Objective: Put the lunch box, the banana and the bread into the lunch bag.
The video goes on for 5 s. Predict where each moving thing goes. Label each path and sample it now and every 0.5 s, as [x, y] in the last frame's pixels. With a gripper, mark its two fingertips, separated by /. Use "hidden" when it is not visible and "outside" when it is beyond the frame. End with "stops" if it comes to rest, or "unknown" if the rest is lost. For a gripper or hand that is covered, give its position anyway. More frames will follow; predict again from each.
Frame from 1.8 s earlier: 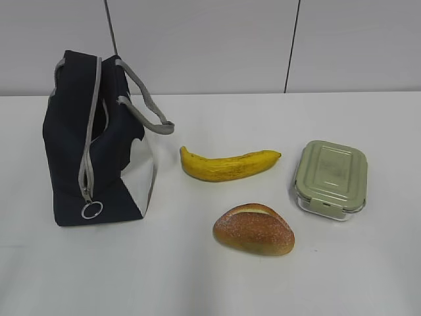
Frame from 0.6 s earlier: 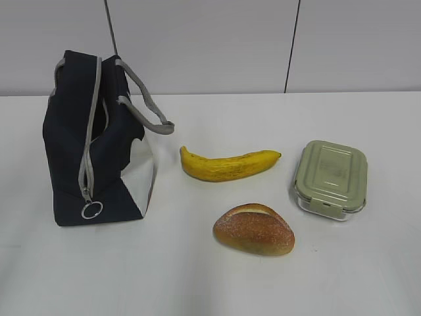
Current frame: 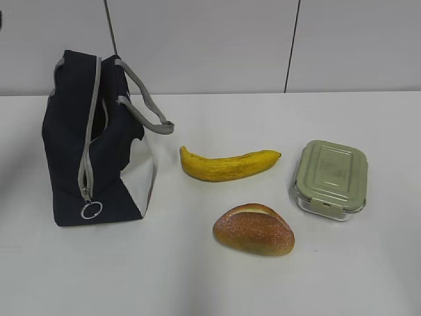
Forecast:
robot's left gripper: outside [33, 75]/[62, 62] [58, 89]/[76, 80] [67, 85]/[67, 85] [69, 88]/[69, 88] [71, 89]/[71, 89] [75, 87]/[75, 87] stops
robot's right gripper: outside outside outside outside outside outside outside [390, 170]/outside [363, 152]/[400, 161] [373, 153]/[400, 167] [348, 182]/[371, 197]

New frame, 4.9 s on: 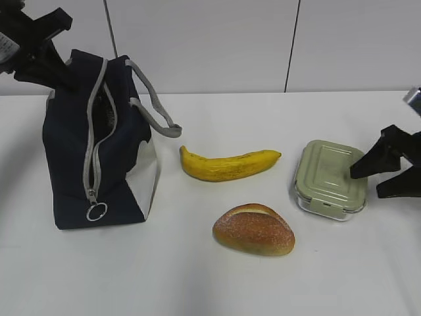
navy lunch bag: [101, 141] [101, 141] [101, 141] [103, 140] [105, 138] [109, 137] [112, 136] [116, 135] stops
green-lidded lunch box: [331, 180] [329, 179] [327, 179] [324, 164] [321, 144] [292, 130] [237, 122] [183, 113] [139, 110] [124, 129] [118, 148]
robot's left gripper: [75, 87]/[75, 87] [75, 87]/[75, 87] [75, 88]/[75, 88] [75, 88]/[75, 88] [80, 84]/[80, 84] [85, 78]/[85, 78] [90, 73]/[90, 73] [91, 74]/[91, 74] [92, 75]/[92, 75] [92, 75]/[92, 75] [88, 76]/[88, 76]
robot's right gripper: [354, 178]/[377, 192] [343, 177]/[364, 192] [340, 178]/[355, 192] [339, 176]/[351, 187] [335, 155]/[344, 167] [299, 99]/[310, 111] [211, 10]/[226, 28] [168, 81]/[186, 93] [145, 90]/[167, 95] [116, 120]/[138, 122] [109, 139]/[135, 140]

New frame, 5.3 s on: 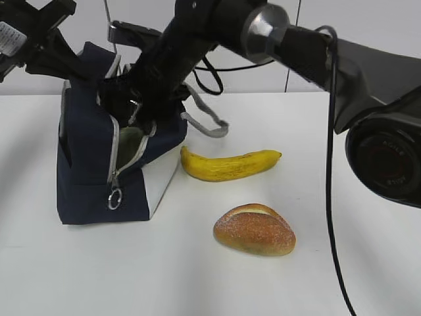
yellow banana: [230, 166] [230, 166] [230, 166] [230, 166] [230, 166] [230, 166] [231, 165] [238, 160] [273, 132] [259, 92] [176, 74]
robot's right gripper: [110, 122]/[138, 119] [121, 72]/[150, 67] [214, 85]/[238, 73] [254, 137]/[269, 120] [248, 150]/[249, 126] [228, 172]/[226, 149] [224, 179]/[222, 156] [221, 179]/[220, 165] [242, 162]/[241, 149] [253, 87]/[260, 75] [147, 65]/[161, 65]

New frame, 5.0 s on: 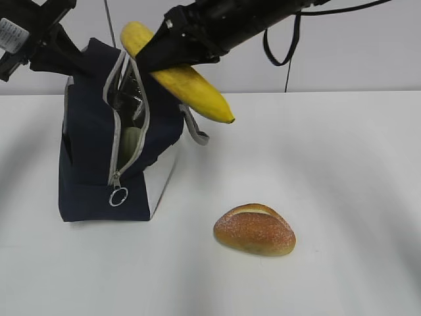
yellow banana: [176, 74] [155, 103] [146, 101] [132, 106] [120, 111] stops
robot's right gripper: [147, 65]/[161, 65] [126, 84]/[140, 91] [125, 79]/[140, 92] [116, 80]/[131, 93] [105, 84]/[135, 97] [147, 99]/[174, 100] [202, 81]/[230, 76] [260, 146]/[282, 129] [269, 224]/[283, 197] [259, 245]/[268, 213] [258, 240]/[262, 222]

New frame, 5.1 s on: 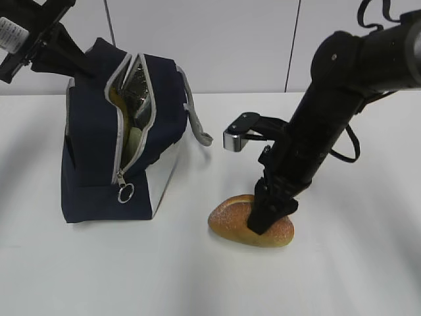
brown bread roll: [251, 221] [229, 133] [171, 116] [136, 113] [128, 130] [127, 134] stops
robot's right gripper: [257, 231]/[260, 214] [240, 101]/[250, 88] [175, 87]/[189, 82] [134, 112]/[155, 108] [117, 104]/[149, 100] [153, 105]/[175, 98] [210, 66]/[232, 65] [186, 77]/[207, 83] [175, 81]/[195, 89] [176, 88]/[192, 94] [177, 91]/[194, 97]

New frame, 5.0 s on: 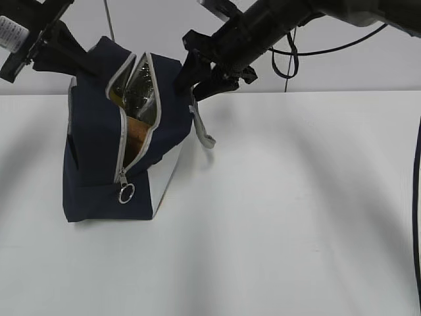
navy lunch bag: [122, 132] [124, 130] [157, 105] [182, 110] [194, 116] [195, 124] [196, 127] stops
yellow banana: [118, 112] [120, 113] [152, 93] [178, 99] [190, 103] [193, 105] [194, 106] [196, 107] stops
brown bread roll: [127, 135] [129, 135] [158, 116] [185, 120] [197, 122] stops
robot's left gripper: [98, 73]/[98, 73] [98, 73]/[98, 73] [114, 53]/[114, 53] [151, 53]/[151, 53] [161, 60]/[161, 60] [163, 76]/[163, 76] [160, 79]/[163, 75] [123, 67]/[137, 42] [73, 45]/[95, 22] [59, 20]/outside [53, 31]/[80, 17]
robot's right gripper: [177, 91]/[194, 97] [179, 98]/[180, 98] [201, 60]/[201, 60] [227, 54]/[227, 54] [235, 76]/[235, 76] [232, 86]/[233, 86] [229, 85]/[233, 85] [218, 46]/[249, 46] [224, 74]/[258, 56] [267, 130]/[299, 105] [239, 165]/[271, 143]

